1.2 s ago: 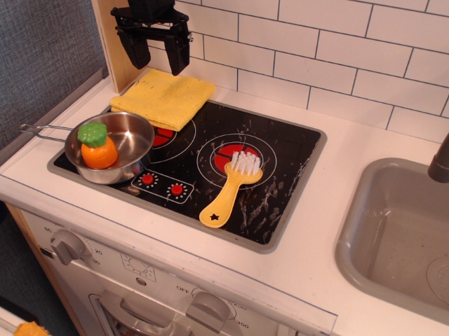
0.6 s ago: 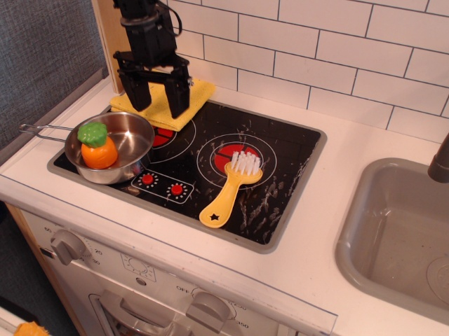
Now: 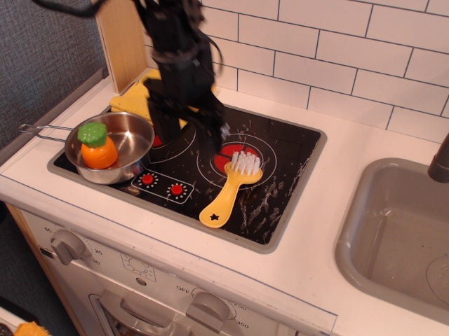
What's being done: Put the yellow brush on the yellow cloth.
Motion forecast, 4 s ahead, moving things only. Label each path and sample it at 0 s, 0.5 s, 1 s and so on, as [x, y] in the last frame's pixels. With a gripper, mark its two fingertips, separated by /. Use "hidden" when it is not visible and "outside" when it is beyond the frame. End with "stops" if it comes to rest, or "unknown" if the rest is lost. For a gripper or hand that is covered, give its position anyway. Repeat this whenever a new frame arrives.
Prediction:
yellow brush with white bristles: [232, 188] [232, 186] [230, 180] [228, 173] [215, 125] [195, 60] [174, 76] [163, 86] [161, 88]
black robot gripper: [168, 142]/[209, 158] [200, 190]/[240, 213] [207, 186]/[238, 203] [213, 181]/[237, 194] [203, 134]/[223, 141] [184, 70]/[204, 74] [160, 81]/[184, 86] [144, 83]/[179, 91] [138, 77]/[177, 85]

